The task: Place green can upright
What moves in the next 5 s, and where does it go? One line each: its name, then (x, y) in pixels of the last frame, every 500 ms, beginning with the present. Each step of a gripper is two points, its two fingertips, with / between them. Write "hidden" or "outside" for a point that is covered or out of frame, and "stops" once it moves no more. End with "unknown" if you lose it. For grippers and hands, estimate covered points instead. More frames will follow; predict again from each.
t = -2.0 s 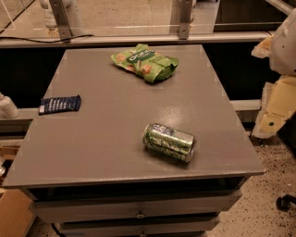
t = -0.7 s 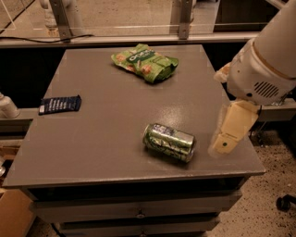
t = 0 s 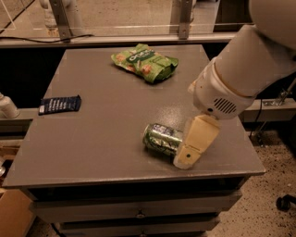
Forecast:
green soda can: (169, 143) (169, 143) (169, 143) (169, 137) (169, 132) (166, 125) (164, 107) (164, 95) (164, 92) (165, 96) (166, 103)
robot gripper: (180, 166)/(190, 89) (170, 164)/(181, 97) (159, 162)/(173, 104) (161, 155)/(173, 114) (164, 148)/(172, 124) (159, 141)/(168, 117) (156, 122)/(166, 98) (157, 110)/(166, 87) (157, 105)/(166, 81) (159, 109)/(168, 84) (160, 116)/(168, 90)

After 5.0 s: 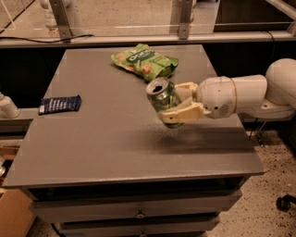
green soda can: (166, 103) (162, 112) (158, 119) (165, 117) (167, 116) (167, 115) (166, 114) (173, 112) (183, 112) stops
robot gripper: (160, 116)/(168, 90) (158, 127)/(162, 99) (155, 135)/(156, 106) (161, 133)/(163, 104) (162, 131)/(165, 103) (162, 130)/(166, 102) (161, 129)/(166, 100) (168, 126)/(175, 97) (178, 128)/(184, 99) (179, 129)/(185, 100) (178, 128)/(186, 100)

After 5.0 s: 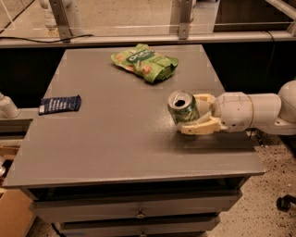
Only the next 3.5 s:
green soda can: (185, 113) (189, 114) (193, 115) (195, 117) (198, 121) stops
robot gripper: (178, 128)/(186, 100) (182, 128)/(191, 101) (185, 130)/(195, 103) (186, 133)/(197, 105) (188, 141)/(198, 109) (196, 147)/(192, 98) (216, 155)/(197, 87) (229, 148)/(208, 79)

